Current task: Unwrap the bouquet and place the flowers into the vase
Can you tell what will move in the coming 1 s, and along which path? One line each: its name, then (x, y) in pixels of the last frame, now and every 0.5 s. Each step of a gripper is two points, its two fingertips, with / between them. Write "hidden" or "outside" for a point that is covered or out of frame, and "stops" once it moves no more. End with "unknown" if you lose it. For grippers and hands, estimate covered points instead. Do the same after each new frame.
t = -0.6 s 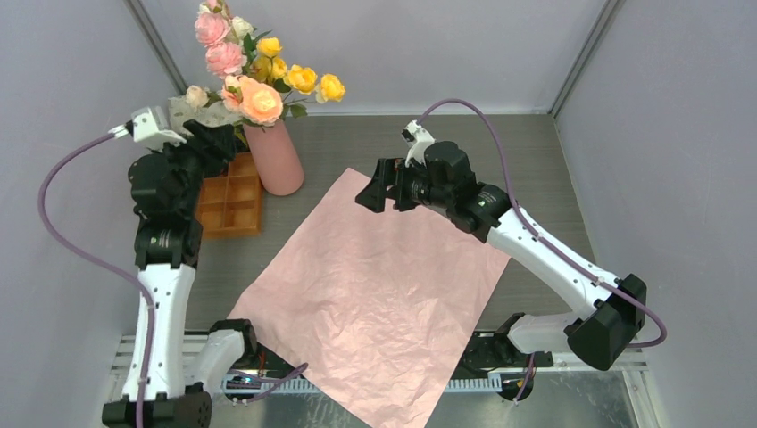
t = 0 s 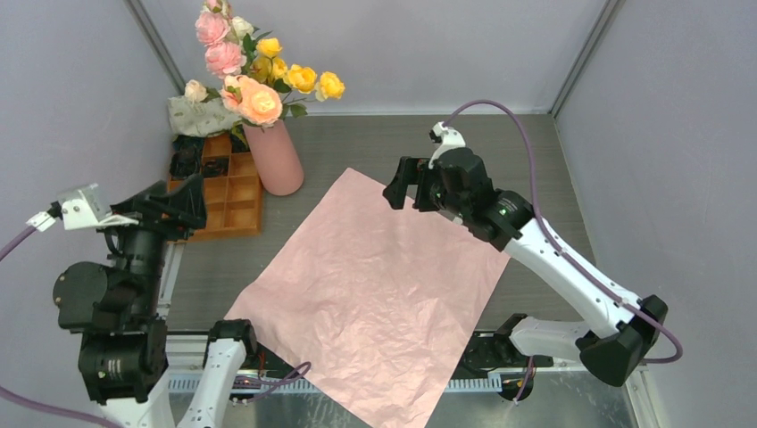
robot's left gripper: (167, 178)/(200, 170) (206, 221)/(230, 229) (168, 253)/(195, 258)
robot's right gripper: (386, 191)/(420, 190) (461, 196)/(499, 205) (484, 206)/(522, 219)

